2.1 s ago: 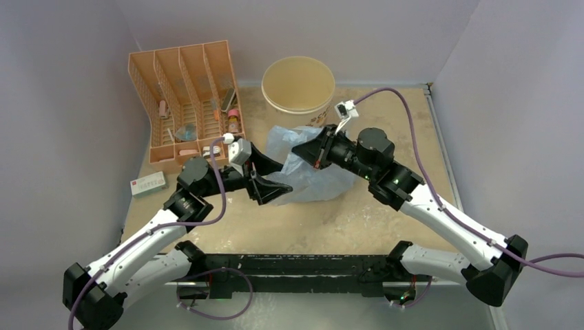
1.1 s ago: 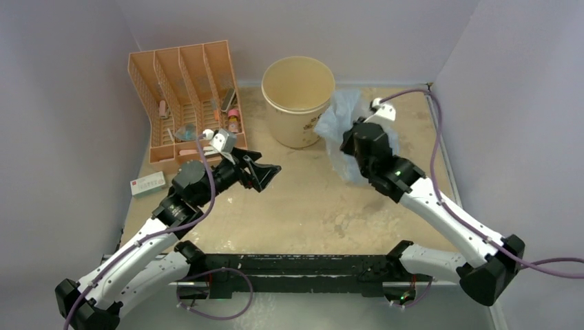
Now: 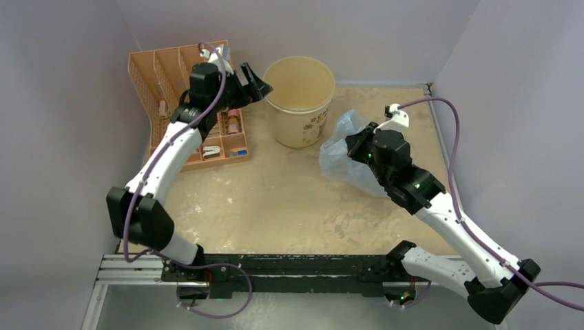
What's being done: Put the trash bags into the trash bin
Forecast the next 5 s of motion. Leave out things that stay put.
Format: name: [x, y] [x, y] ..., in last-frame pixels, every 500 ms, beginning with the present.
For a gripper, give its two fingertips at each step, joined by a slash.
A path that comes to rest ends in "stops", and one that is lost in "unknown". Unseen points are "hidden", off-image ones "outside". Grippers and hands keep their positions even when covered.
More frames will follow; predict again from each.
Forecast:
light blue plastic trash bag: [355, 155] [354, 156] [351, 156] [357, 155] [360, 158] [363, 161] [365, 161] [362, 165] [362, 175] [353, 207] [346, 214]
beige round trash bin: [298, 102] [298, 102] [297, 107] [291, 133] [286, 148] [282, 161] stops
robot's left gripper: [251, 95]/[271, 88] [256, 99]/[272, 94] [265, 97]/[271, 96] [257, 119]/[259, 119] [246, 140]/[249, 140] [244, 145]/[246, 145] [247, 147]/[251, 146] [238, 146]/[259, 142] [234, 170]/[253, 173] [256, 203]/[262, 218] [272, 222]/[274, 239]
robot's right gripper: [348, 137]/[348, 137] [347, 140]/[347, 140] [338, 143]/[338, 143] [351, 135]/[351, 135] [354, 130]/[354, 130] [352, 130]/[352, 130] [356, 130]/[356, 130] [359, 130]/[359, 130] [357, 147]/[357, 147] [361, 185]/[361, 185] [337, 173]/[337, 173]

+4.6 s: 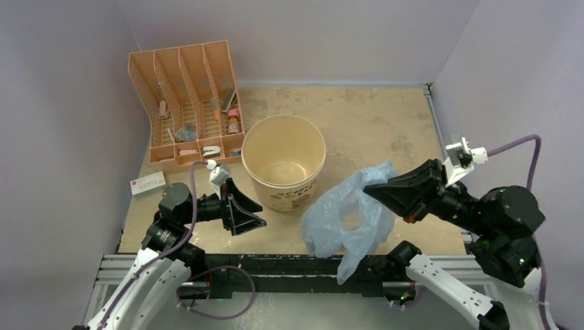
light blue plastic trash bag: [349, 217] [344, 213] [340, 211] [341, 209] [341, 208] [344, 207] [355, 200] [382, 177] [399, 151] [389, 144] [376, 139]
robot's left gripper: [263, 208]/[266, 221] [278, 229]/[280, 246] [297, 245]/[304, 269] [299, 233]/[312, 256] [305, 234]/[317, 257] [319, 234]/[324, 241] [327, 232]/[327, 233] [344, 195]/[345, 196] [355, 150]/[355, 151] [359, 113]/[360, 115] [354, 100]/[355, 102]
robot's right gripper: [363, 181]/[363, 181] [342, 167]/[342, 167] [345, 161]/[345, 161] [345, 161]/[345, 161] [341, 162]/[341, 162] [341, 162]/[341, 162] [353, 156]/[353, 156] [381, 139]/[381, 139] [393, 139]/[393, 139] [386, 142]/[386, 142] [381, 141]/[381, 141]

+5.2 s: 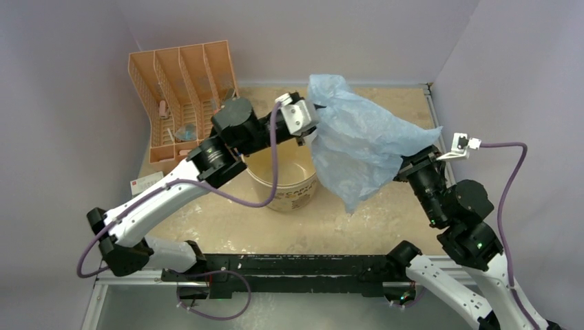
light blue plastic trash bag: [367, 139] [346, 154] [320, 130] [311, 129] [305, 129] [306, 130] [307, 133] [303, 136] [296, 127] stops
robot's left gripper: [337, 107]/[338, 109] [307, 139]/[308, 140] [280, 137]/[281, 138] [274, 155]/[280, 162] [261, 154]/[275, 169] [256, 152]/[269, 173] [283, 131]/[284, 133] [269, 152]/[279, 160] [252, 160]/[262, 173] [276, 180]/[283, 192] [306, 178]/[318, 193]
robot's right gripper: [378, 139]/[378, 139] [367, 139]/[367, 139] [338, 123]/[338, 123] [322, 110]/[322, 110] [327, 108]/[327, 108] [330, 111]/[330, 111] [323, 115]/[323, 115] [306, 120]/[306, 120] [302, 97]/[302, 97] [294, 98]/[294, 98] [292, 97]/[292, 97]

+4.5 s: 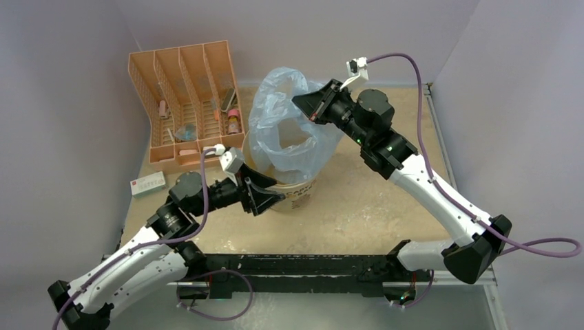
light blue plastic trash bag: [293, 127] [293, 125] [292, 124] [290, 130] [284, 139] [281, 142] [279, 143] [285, 144] [289, 146] [286, 147] [284, 148]
robot's left gripper: [278, 180]/[285, 193] [307, 177]/[318, 192] [315, 161]/[324, 168] [285, 147]/[286, 148] [281, 170]/[285, 173] [270, 175]/[282, 186] [241, 173]/[256, 184] [246, 144]/[265, 155] [234, 111]/[253, 118] [257, 123]/[269, 133] [266, 143]/[275, 150]
robot's right gripper: [294, 98]/[294, 98] [293, 97]/[293, 97] [296, 100]/[296, 100] [295, 103]/[295, 103] [270, 124]/[270, 124] [275, 126]/[275, 126] [279, 143]/[279, 143] [295, 124]/[295, 124] [304, 128]/[304, 128] [292, 132]/[292, 132] [275, 130]/[275, 130]

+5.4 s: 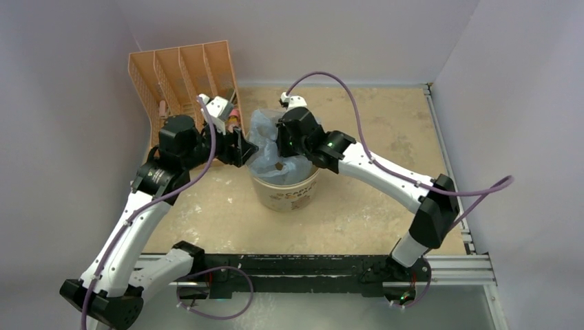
light blue plastic trash bag: [282, 149] [281, 158] [283, 163] [286, 169] [294, 168] [291, 157] [291, 156] [293, 159] [295, 163] stops
robot's left gripper: [241, 137]/[257, 146] [226, 156]/[245, 163] [226, 170]/[244, 175] [231, 169]/[249, 174] [234, 151]/[253, 157] [250, 153]/[263, 157] [235, 141]/[252, 147] [271, 150]/[277, 158] [287, 154]/[292, 159] [273, 144]/[281, 150] [258, 138]/[269, 145]
robot's right gripper: [276, 145]/[276, 145] [280, 163]/[280, 163] [287, 173]/[287, 173] [300, 183]/[300, 183] [307, 170]/[307, 170] [295, 138]/[295, 138] [294, 133]/[294, 133] [290, 143]/[290, 143] [289, 143]/[289, 143] [290, 168]/[290, 168] [289, 161]/[289, 161]

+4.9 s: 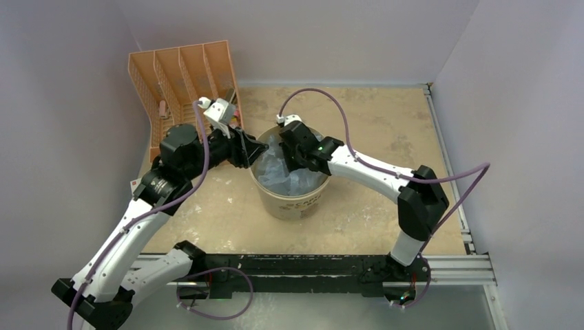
robot's left gripper: [257, 138]/[268, 144] [274, 145]/[282, 154] [285, 148]/[291, 159] [287, 148]/[293, 160] [281, 145]/[288, 156] [275, 142]/[284, 154] [281, 144]/[288, 158] [284, 149]/[291, 162] [281, 152]/[287, 169] [282, 149]/[288, 163] [279, 155]/[279, 155]
robot's right gripper: [290, 163]/[290, 163] [288, 143]/[288, 143] [292, 141]/[292, 141] [288, 142]/[294, 140] [293, 138]/[305, 137] [295, 145]/[297, 145] [283, 142]/[285, 141] [277, 143]/[278, 142] [273, 142]/[273, 142] [268, 145]/[268, 145] [267, 143]/[271, 141]

